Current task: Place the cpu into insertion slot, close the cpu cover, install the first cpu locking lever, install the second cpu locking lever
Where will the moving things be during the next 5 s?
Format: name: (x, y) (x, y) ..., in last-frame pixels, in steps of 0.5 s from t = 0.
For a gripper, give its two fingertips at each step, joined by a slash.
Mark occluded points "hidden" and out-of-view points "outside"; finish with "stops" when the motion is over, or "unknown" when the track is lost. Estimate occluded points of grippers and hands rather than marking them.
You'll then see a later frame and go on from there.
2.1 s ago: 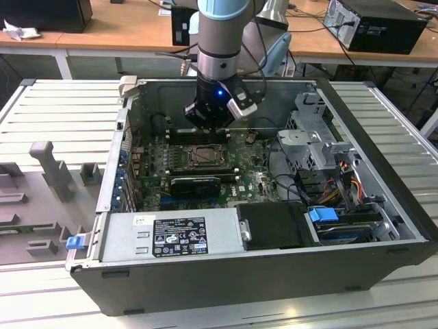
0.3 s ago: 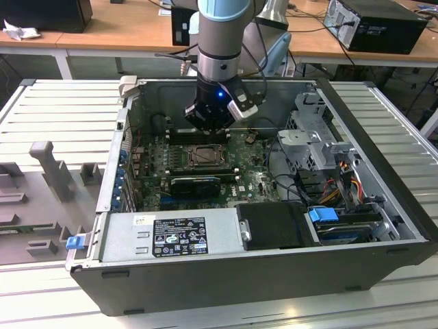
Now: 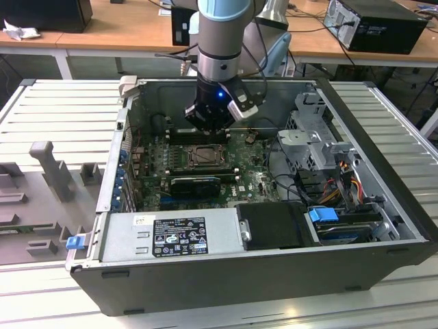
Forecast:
gripper: (211, 148)/(211, 148) (211, 144)/(211, 144) (212, 138)/(211, 138) (212, 138)/(212, 139) (213, 143)/(212, 143) (213, 147)/(213, 147) (214, 151)/(214, 151) (215, 155)/(214, 155) (214, 158)/(214, 158) (209, 162)/(209, 162) (205, 165)/(204, 165)

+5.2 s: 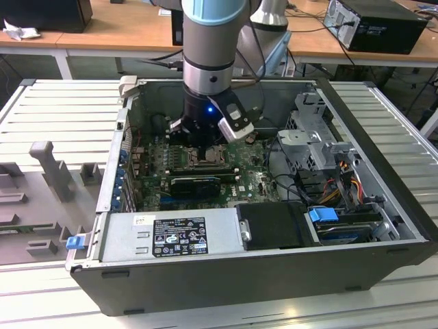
gripper: (201, 166)/(201, 166) (200, 167)/(200, 167) (199, 170)/(199, 170) (197, 173)/(196, 173) (194, 173)/(194, 173) (190, 174)/(190, 174) (189, 175)/(189, 175) (188, 175)/(188, 175) (188, 174)/(187, 174) (187, 173)/(187, 173) (187, 169)/(186, 169)

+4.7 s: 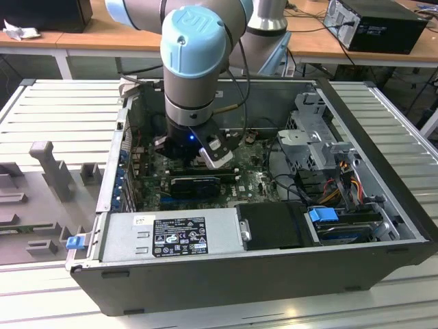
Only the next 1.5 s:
gripper: (187, 172)/(186, 172) (187, 167)/(186, 167) (186, 165)/(186, 165) (186, 163)/(186, 163)

